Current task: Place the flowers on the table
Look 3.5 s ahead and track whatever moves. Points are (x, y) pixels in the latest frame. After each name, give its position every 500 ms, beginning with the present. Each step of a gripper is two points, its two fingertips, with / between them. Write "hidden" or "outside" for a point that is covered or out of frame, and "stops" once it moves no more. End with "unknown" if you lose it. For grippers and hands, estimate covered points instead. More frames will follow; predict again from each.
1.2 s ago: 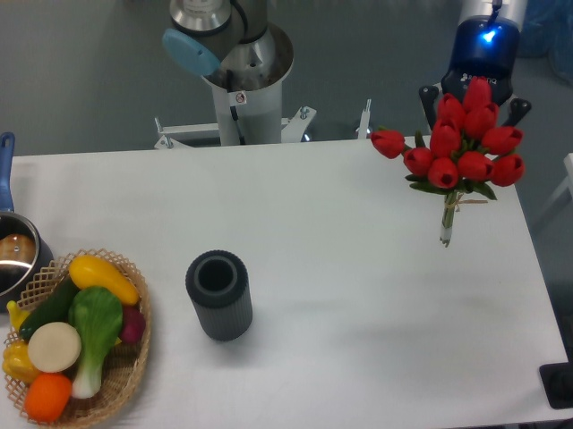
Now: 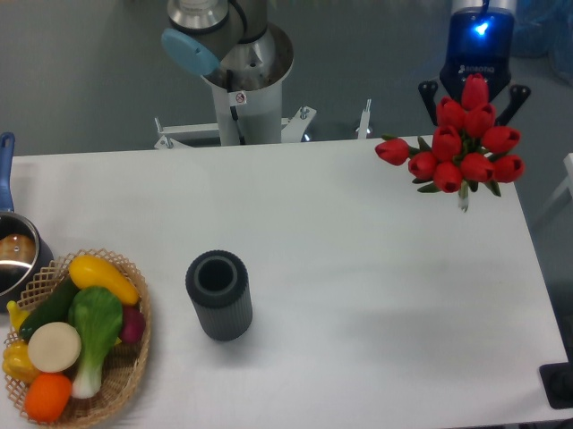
bouquet of red tulips: (460, 146) (431, 178) (395, 212) (356, 243) (338, 259) (331, 268) (331, 273) (332, 275)
gripper: (477, 160)/(454, 158) (469, 157)/(448, 157) (410, 210)/(393, 207) (376, 237)/(361, 231) (357, 253)/(343, 246) (347, 263)/(333, 255) (358, 270)/(326, 251) (412, 264)/(357, 252)

